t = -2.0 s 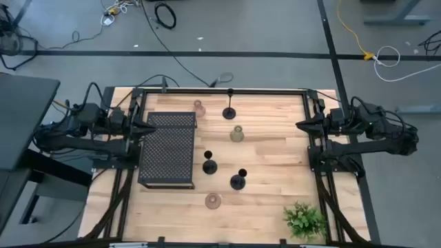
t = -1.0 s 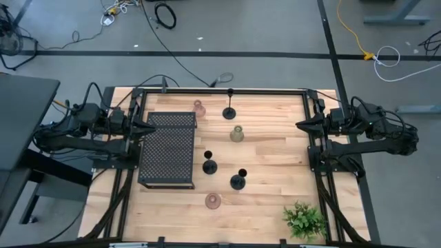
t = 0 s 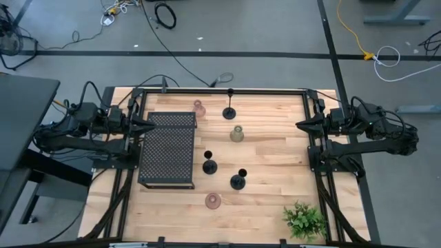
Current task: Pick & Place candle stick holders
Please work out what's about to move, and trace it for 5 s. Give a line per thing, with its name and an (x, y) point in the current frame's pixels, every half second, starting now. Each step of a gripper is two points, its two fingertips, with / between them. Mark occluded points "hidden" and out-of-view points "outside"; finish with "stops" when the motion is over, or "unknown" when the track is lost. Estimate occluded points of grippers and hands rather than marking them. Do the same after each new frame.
robot's left gripper: (157, 126)/(157, 127) (161, 118)/(161, 119) (172, 120)/(172, 121) (173, 120)/(173, 121) (173, 120)/(173, 121) (174, 118)/(174, 119) (180, 121)/(180, 122) (182, 122)/(182, 123) (181, 117)/(181, 118) stops
robot's right gripper: (294, 126)/(294, 125) (300, 116)/(300, 115) (316, 101)/(315, 100) (309, 93)/(309, 92) (254, 96)/(256, 93) (239, 102)/(246, 96) (231, 100)/(240, 94) (220, 96)/(229, 90) (225, 98)/(226, 98) (227, 95)/(227, 94) (225, 93)/(225, 92)

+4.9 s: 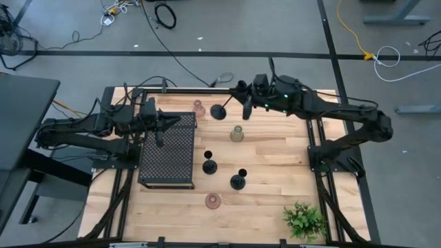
tall black candlestick holder: (227, 101) (199, 114) (192, 116) (188, 116) (167, 99) (150, 104) (150, 106) (151, 108) (151, 111) (150, 113) (150, 114)
robot's left gripper: (181, 118)/(181, 119) (181, 116)/(183, 122) (189, 116)/(191, 126) (191, 123)/(191, 123) (170, 109)/(170, 109) (155, 111)/(155, 111) (158, 114)/(159, 114) (157, 112)/(157, 113) (159, 115)/(160, 116) (152, 108)/(157, 111) (153, 108)/(160, 113)
robot's right gripper: (228, 92)/(229, 91) (197, 105)/(197, 104) (184, 107)/(185, 106) (185, 109)/(185, 108) (192, 120)/(195, 112) (196, 113)/(199, 107) stops

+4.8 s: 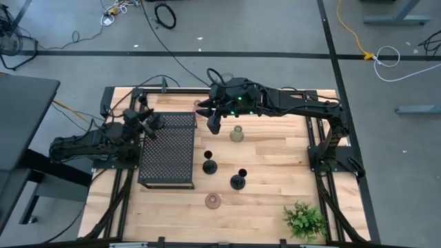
robot's left gripper: (154, 109)/(160, 114) (144, 101)/(151, 106) (136, 96)/(140, 103) (136, 90)/(139, 98) (155, 98)/(157, 108) (163, 104)/(165, 113) (163, 104)/(165, 113) (165, 104)/(166, 113) (171, 100)/(174, 110) (152, 82)/(158, 92) (119, 61)/(131, 65)
robot's right gripper: (196, 112)/(199, 106) (196, 112)/(199, 106) (197, 110)/(199, 104) (205, 106)/(208, 102) (203, 111)/(207, 108) (199, 105)/(204, 101) (197, 103)/(204, 97) (194, 105)/(201, 100) (191, 102)/(198, 95) (191, 105)/(198, 98) (189, 110)/(196, 103)

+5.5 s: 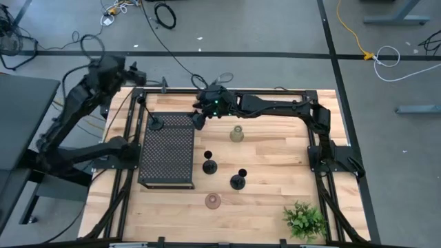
pink glass candle holder: (198, 109) hidden hidden hidden (198, 109) (198, 109) (198, 109) (198, 109) (198, 109) (197, 106) (193, 99)
robot's left gripper: (125, 59)/(136, 62) (127, 60)/(137, 62) (147, 68)/(154, 69) (152, 63)/(159, 64) (166, 71)/(172, 73) (185, 87)/(189, 89) (193, 96)/(196, 99) (194, 99)/(197, 103) (195, 102)/(197, 105) (194, 101)/(195, 101) (190, 96)/(191, 97)
robot's right gripper: (187, 115)/(193, 107) (185, 122)/(190, 113) (184, 122)/(190, 113) (187, 128)/(191, 119) (188, 129)/(193, 120) (191, 129)/(196, 120) (191, 129)/(196, 120) (190, 129)/(196, 120) (190, 130)/(196, 121) (191, 130)/(196, 121) (192, 126)/(198, 117)

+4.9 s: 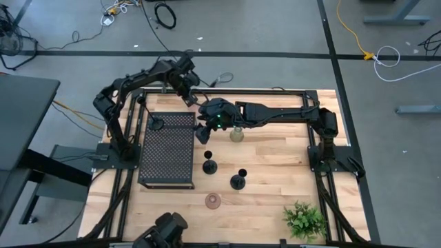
pink glass candle holder: (194, 102) (190, 88) (186, 77) (180, 83) (170, 105) (161, 135) (153, 162) (149, 172) (150, 172) stops
robot's left gripper: (191, 99)/(192, 99) (187, 80)/(187, 81) (182, 70)/(182, 70) (175, 77)/(176, 77) (162, 91)/(162, 92) (155, 130)/(155, 130) (148, 159)/(148, 160) (148, 164)/(149, 165) (149, 164)/(150, 164) (144, 165)/(147, 167) (143, 166)/(146, 168)
robot's right gripper: (192, 127)/(198, 118) (193, 121)/(200, 112) (194, 119)/(200, 110) (195, 121)/(201, 112) (205, 115)/(211, 104) (213, 105)/(220, 95) stops

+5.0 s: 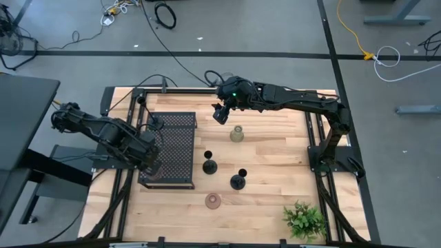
green glass candle holder: (237, 134) (237, 134) (237, 134) (237, 134) (237, 134) (237, 134) (237, 134) (237, 134) (234, 134) (229, 117) (221, 133)
robot's left gripper: (143, 166)/(146, 168) (144, 164)/(147, 166) (170, 135)/(171, 138) (182, 133)/(183, 136) (185, 132)/(187, 135) (189, 133)/(190, 136) (190, 133)/(191, 136) (190, 133)/(191, 136) (190, 133)/(191, 136) (193, 135)/(195, 137) (200, 133)/(202, 139)
robot's right gripper: (212, 105)/(219, 95) (212, 108)/(217, 97) (217, 116)/(222, 106) (234, 128)/(238, 120) (239, 134)/(244, 127) (240, 137)/(247, 128) (237, 136)/(244, 127) (234, 132)/(240, 126) (233, 130)/(236, 128) (229, 114)/(231, 110) (223, 128)/(224, 123)

